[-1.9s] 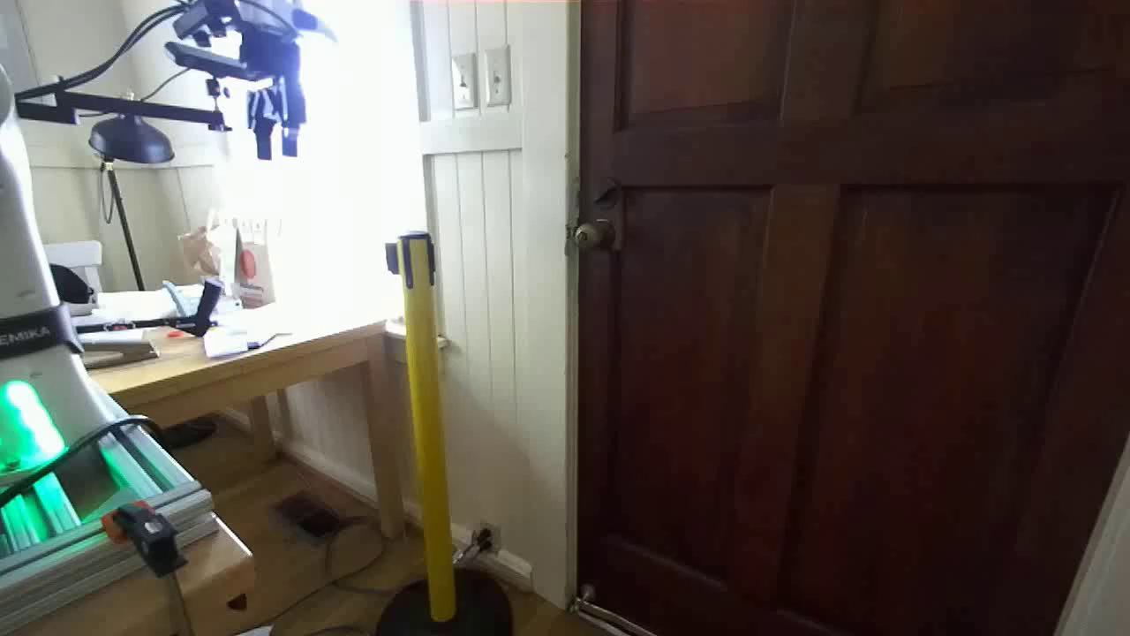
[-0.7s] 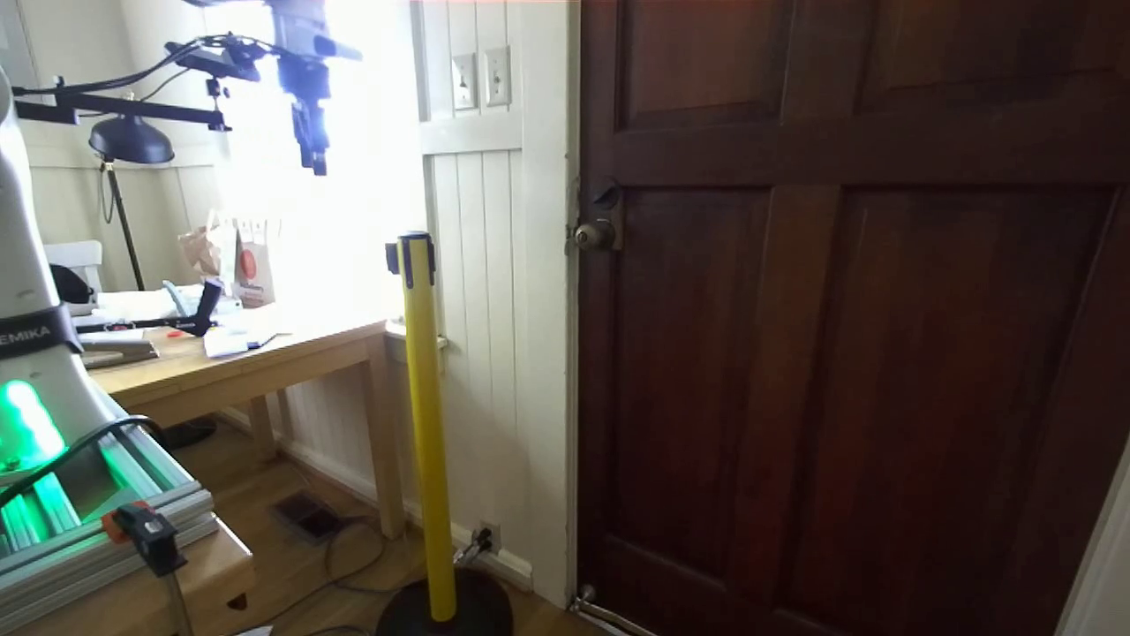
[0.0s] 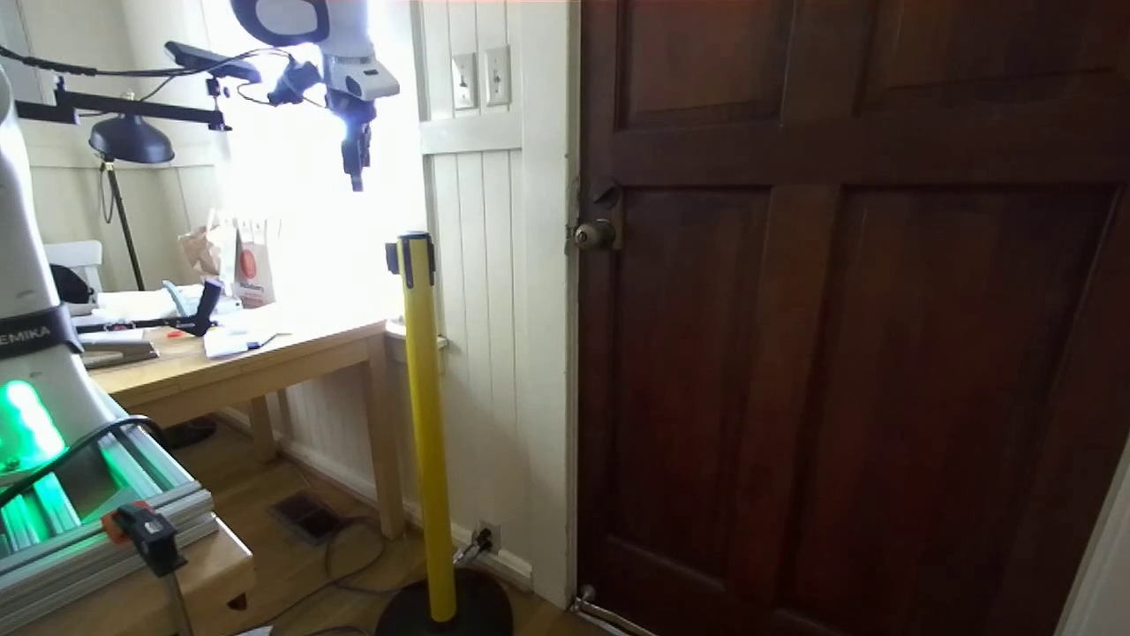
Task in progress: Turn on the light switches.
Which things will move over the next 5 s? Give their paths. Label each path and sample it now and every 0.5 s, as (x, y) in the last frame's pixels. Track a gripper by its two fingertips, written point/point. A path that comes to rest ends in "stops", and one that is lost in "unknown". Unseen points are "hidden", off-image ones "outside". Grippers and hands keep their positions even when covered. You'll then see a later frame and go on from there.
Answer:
gripper: (359, 192)/(366, 170) (384, 173)/(399, 143) (407, 154)/(425, 120) (411, 151)/(428, 117) (441, 123)/(448, 99) (475, 99)/(476, 97) (494, 96)/(494, 95) (502, 90)/(502, 90) (492, 98)/(492, 98) (498, 85)/(498, 84) (495, 83)/(495, 83)

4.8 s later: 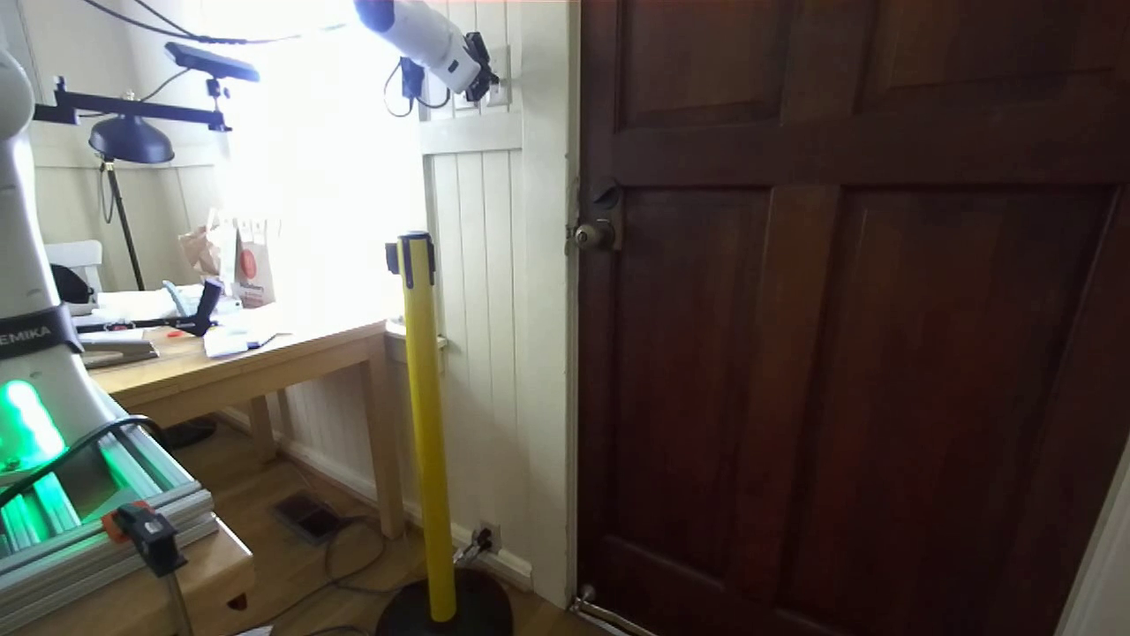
gripper: (494, 83)/(494, 83) (494, 86)/(494, 85) (489, 90)/(489, 90) (496, 89)/(497, 89) (494, 88)/(494, 88) (496, 87)/(496, 87) (494, 82)/(494, 82) (462, 112)/(462, 112) (447, 108)/(447, 108) (465, 90)/(465, 90) (461, 96)/(461, 95)

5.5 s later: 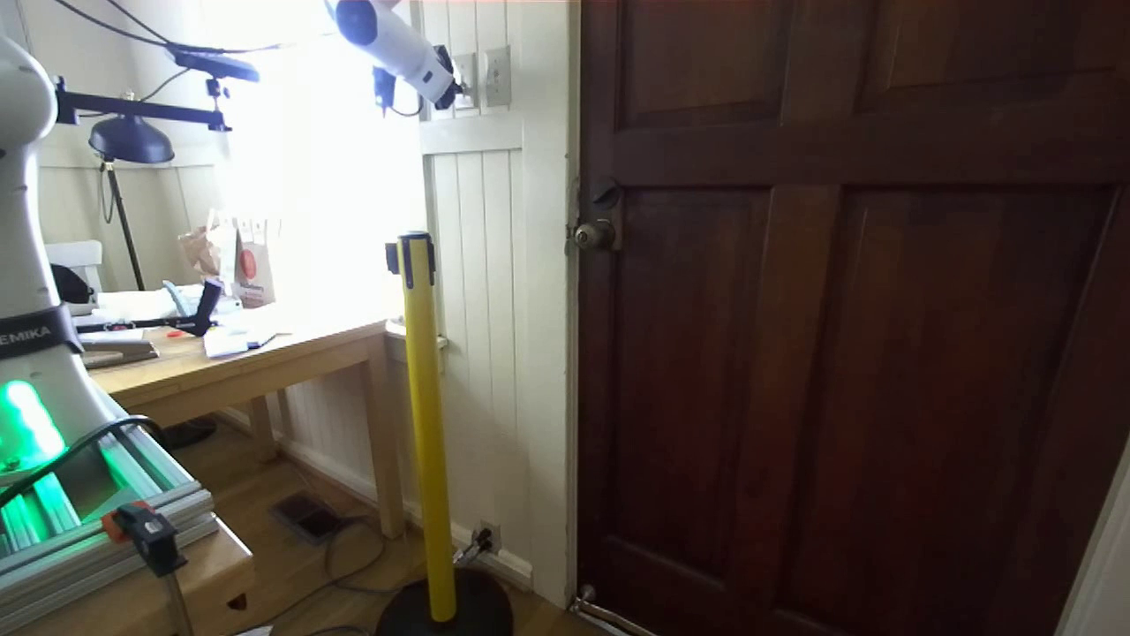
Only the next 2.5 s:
gripper: (458, 93)/(458, 93) (461, 86)/(461, 86) (458, 111)/(458, 110) (425, 138)/(426, 123) (329, 128)/(350, 115) (327, 39)/(349, 31)

